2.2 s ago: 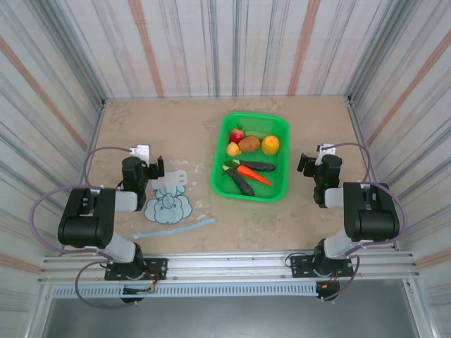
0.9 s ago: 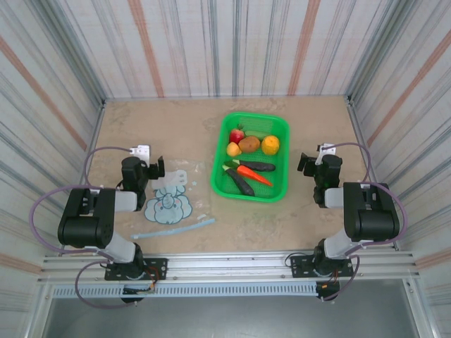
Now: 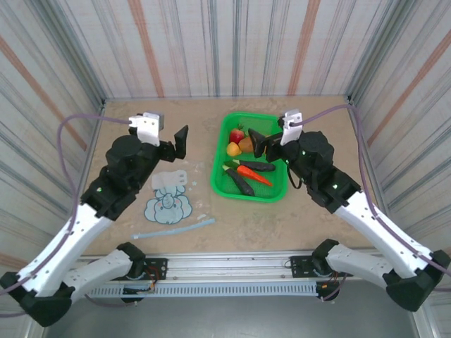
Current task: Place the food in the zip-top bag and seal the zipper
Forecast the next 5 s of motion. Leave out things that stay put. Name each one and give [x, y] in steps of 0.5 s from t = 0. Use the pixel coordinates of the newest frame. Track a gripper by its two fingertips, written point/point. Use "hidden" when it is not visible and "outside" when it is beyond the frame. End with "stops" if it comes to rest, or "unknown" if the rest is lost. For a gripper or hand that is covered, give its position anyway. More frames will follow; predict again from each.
clear zip-top bag with blue zipper: [173, 199] [173, 199] [173, 199] [171, 195] [168, 189] [162, 163] [166, 191] [164, 195] [162, 199] [163, 199] [171, 184]
robot's left gripper: [155, 122]/[185, 128] [134, 167]/[163, 164] [139, 206]/[165, 196] [127, 210]/[154, 199] [124, 206]/[151, 195] [127, 196]/[153, 191] [145, 179]/[167, 190] [168, 198]/[183, 209] [176, 199]/[184, 206] [179, 196]/[179, 196] [167, 170]/[167, 170]
robot's right gripper: [251, 130]/[279, 121] [253, 149]/[278, 140] [210, 228]/[221, 213] [200, 230]/[208, 212] [194, 217]/[196, 212] [194, 187]/[194, 187] [209, 201]/[209, 201] [207, 197]/[207, 197] [207, 196]/[207, 196] [208, 197]/[205, 183] [207, 156]/[217, 140]

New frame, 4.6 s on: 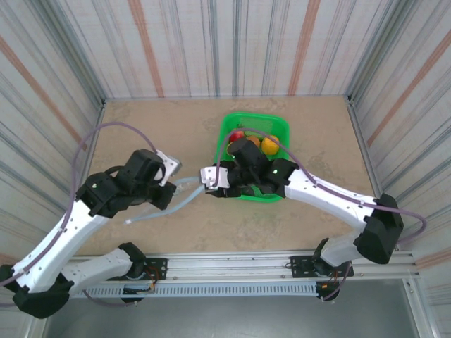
clear zip-top bag with blue zipper: [163, 199] [172, 181] [181, 165] [188, 156] [195, 157] [199, 159] [199, 161] [197, 162] [190, 168] [185, 174] [183, 176]
robot's left gripper: [172, 189]/[172, 189] [171, 164]/[171, 164] [184, 148]/[184, 148] [187, 142]/[187, 142] [174, 142]/[174, 142] [170, 148]/[170, 148] [180, 147]/[180, 146] [183, 148]/[183, 148] [177, 154]/[177, 154] [172, 160]/[172, 160] [171, 159]/[171, 159]
robot's right gripper: [208, 192]/[206, 177] [209, 147]/[218, 135] [199, 144]/[210, 145] [193, 150]/[195, 150] [218, 151]/[218, 151] [235, 151]/[235, 151] [211, 150]/[222, 149] [233, 145]/[245, 143] [238, 172]/[247, 167] [225, 175]/[233, 169] [226, 173]/[231, 169]

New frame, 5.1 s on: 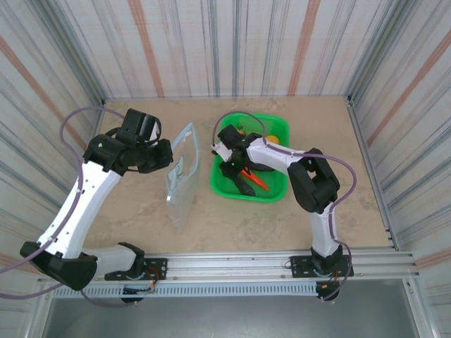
clear zip-top bag with blue zipper: [183, 176] [184, 176] [186, 176] [191, 174] [191, 171] [190, 168] [187, 162] [184, 157] [185, 160] [195, 170] [189, 177]
dark purple eggplant: [240, 181] [244, 172] [236, 138] [199, 113] [196, 116] [193, 122] [188, 147] [183, 171] [183, 175] [187, 184] [178, 187]
robot's left gripper: [171, 159]/[171, 159] [172, 160]/[172, 159] [181, 156]/[181, 156] [185, 148]/[186, 148] [184, 141]/[184, 141] [186, 142]/[186, 142] [185, 139]/[185, 139] [178, 135]/[178, 135] [178, 142]/[178, 142] [192, 151]/[193, 151] [193, 157]/[193, 157]
robot's right gripper: [225, 175]/[230, 170] [229, 159]/[231, 157] [233, 114]/[235, 113] [198, 92]/[200, 91] [197, 106]/[199, 104] [194, 97]/[196, 96] [196, 121]/[199, 119] [197, 138]/[206, 131] [226, 127]/[236, 123] [244, 166]/[258, 163] [235, 173]/[248, 168]

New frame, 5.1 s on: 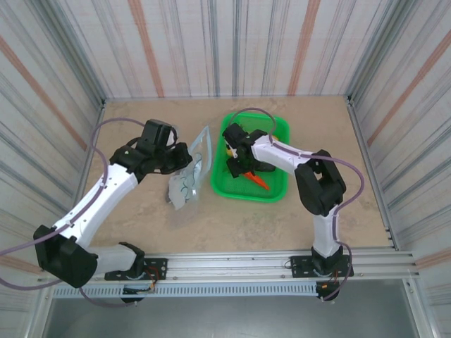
clear zip-top bag with blue zipper: [188, 179] [171, 190] [177, 187] [186, 179] [194, 172] [199, 166] [201, 160] [199, 163] [195, 168] [193, 170] [190, 173]
dark purple eggplant: [176, 187] [156, 189] [162, 187] [175, 183] [186, 179] [193, 176] [195, 175] [193, 178] [189, 183] [187, 185] [184, 187]
orange carrot with green leaves: [249, 175] [251, 174] [248, 158] [233, 135] [219, 118] [209, 132] [203, 164] [199, 172] [195, 176] [193, 179] [191, 181]
robot's left gripper: [191, 159]/[191, 159] [187, 168]/[187, 167] [191, 164]/[191, 163] [198, 156]/[198, 156] [199, 149]/[199, 149] [198, 142]/[198, 142] [198, 141]/[198, 141] [195, 146]/[195, 146] [188, 153]/[188, 153] [181, 160]/[181, 160] [183, 160]/[183, 160]
robot's right gripper: [234, 173]/[248, 167] [239, 171]/[248, 165] [239, 150]/[246, 148] [232, 128]/[237, 126] [217, 109]/[221, 106] [210, 121]/[214, 119] [206, 143]/[214, 140] [222, 117]/[231, 117] [248, 158]/[262, 155] [243, 165]/[254, 158] [245, 160]/[249, 158]

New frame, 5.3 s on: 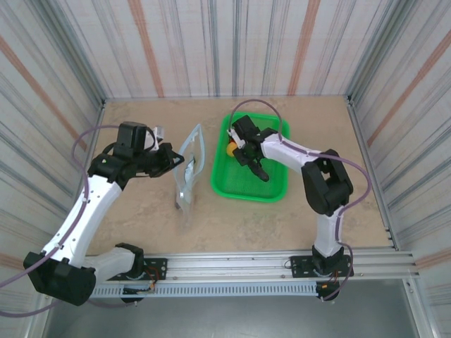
clear zip-top bag with blue zipper: [188, 174] [189, 173] [189, 172] [190, 171] [190, 169] [188, 165] [191, 167] [193, 168] [193, 169] [194, 170] [196, 173]
dark purple eggplant: [255, 167] [240, 143] [218, 127] [196, 124] [192, 133] [186, 168] [188, 179] [189, 181] [189, 182] [190, 182] [194, 186]
robot's left gripper: [183, 160]/[183, 160] [181, 153]/[181, 153] [185, 153]/[185, 153] [184, 148]/[184, 148] [183, 146]/[183, 146] [181, 144]/[181, 144] [185, 150]/[185, 150] [188, 149]/[189, 149] [188, 152]/[188, 152] [191, 157]/[193, 156] [191, 158]/[192, 158]
robot's right gripper: [242, 156]/[246, 154] [239, 127]/[242, 126] [213, 103]/[215, 102] [194, 105]/[197, 104] [191, 112]/[194, 111] [186, 140]/[196, 137] [193, 138]/[203, 134] [205, 158]/[218, 156] [201, 157]/[208, 157] [202, 154]/[204, 154] [198, 166]/[210, 164]

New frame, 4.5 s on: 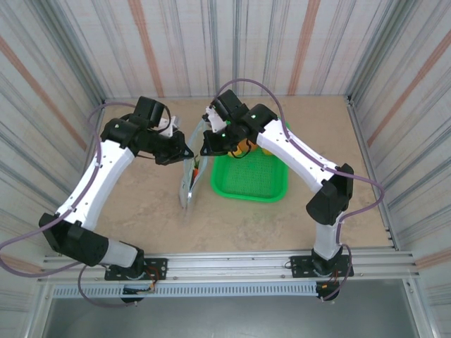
clear zip-top bag with blue zipper: [194, 170] [196, 173] [198, 169] [195, 167] [199, 171] [199, 172] [199, 171] [198, 171] [197, 173] [200, 172] [204, 171]
dark purple eggplant: [187, 184] [191, 187] [189, 186] [183, 184] [182, 184] [181, 184] [181, 184] [181, 184] [180, 185] [187, 187] [196, 190]
dark purple eggplant: [190, 182] [194, 186] [194, 188] [188, 186] [187, 190] [187, 191] [187, 192] [185, 192] [185, 193] [191, 193] [201, 193]
yellow-orange round fruit: [270, 145] hidden hidden [270, 145] [270, 145] [270, 145] [270, 145] [270, 145] [268, 142] [256, 137] [231, 143]
robot's left gripper: [191, 157]/[193, 156] [191, 158]/[191, 158] [177, 155]/[177, 155] [171, 150]/[171, 150] [188, 155]/[188, 155] [200, 153]/[200, 153] [199, 152]/[199, 152] [197, 156]/[197, 156] [196, 157]/[196, 157] stops
robot's right gripper: [202, 154]/[204, 154] [198, 166]/[210, 164] [221, 166]/[230, 163] [226, 163]/[230, 163] [220, 159]/[230, 160] [247, 129]/[259, 131] [260, 136]/[277, 136] [263, 142]/[280, 142] [263, 142]/[276, 143] [253, 131]/[267, 131] [223, 150]/[235, 147]

